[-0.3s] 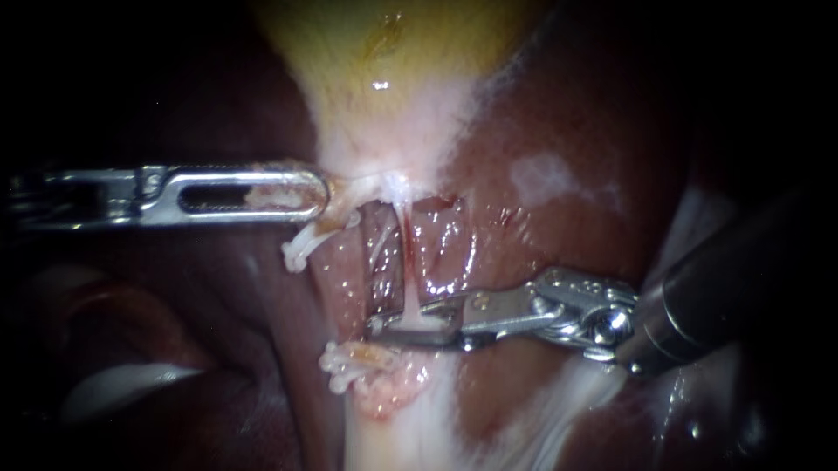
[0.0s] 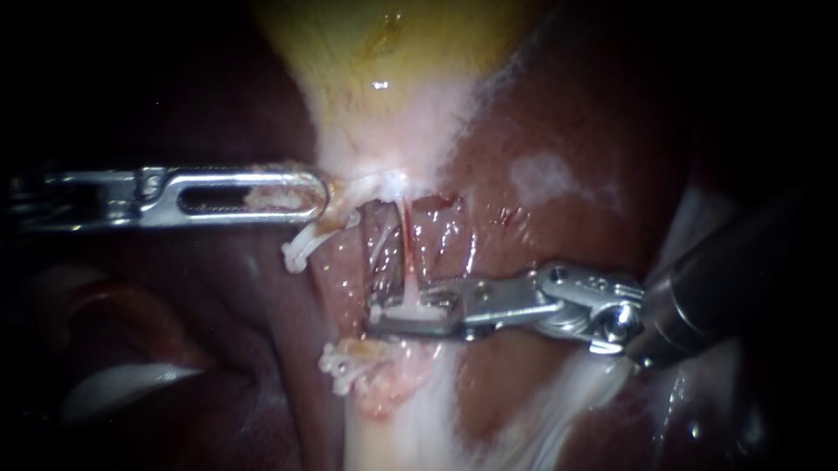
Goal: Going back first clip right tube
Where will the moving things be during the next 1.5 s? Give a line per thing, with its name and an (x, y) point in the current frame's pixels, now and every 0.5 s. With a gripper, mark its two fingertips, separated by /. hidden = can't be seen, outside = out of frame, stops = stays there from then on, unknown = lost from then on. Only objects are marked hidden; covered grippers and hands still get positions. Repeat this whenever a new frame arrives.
white surgical clip: (410, 313) (443, 321) (409, 319) (407, 321)
thin pink tube: (410, 263) (428, 263) (407, 268) (407, 268)
right gripper: (372, 302)/(368, 326) (402, 272)/(399, 344) (453, 259)/(454, 334) (503, 232)/(507, 315)

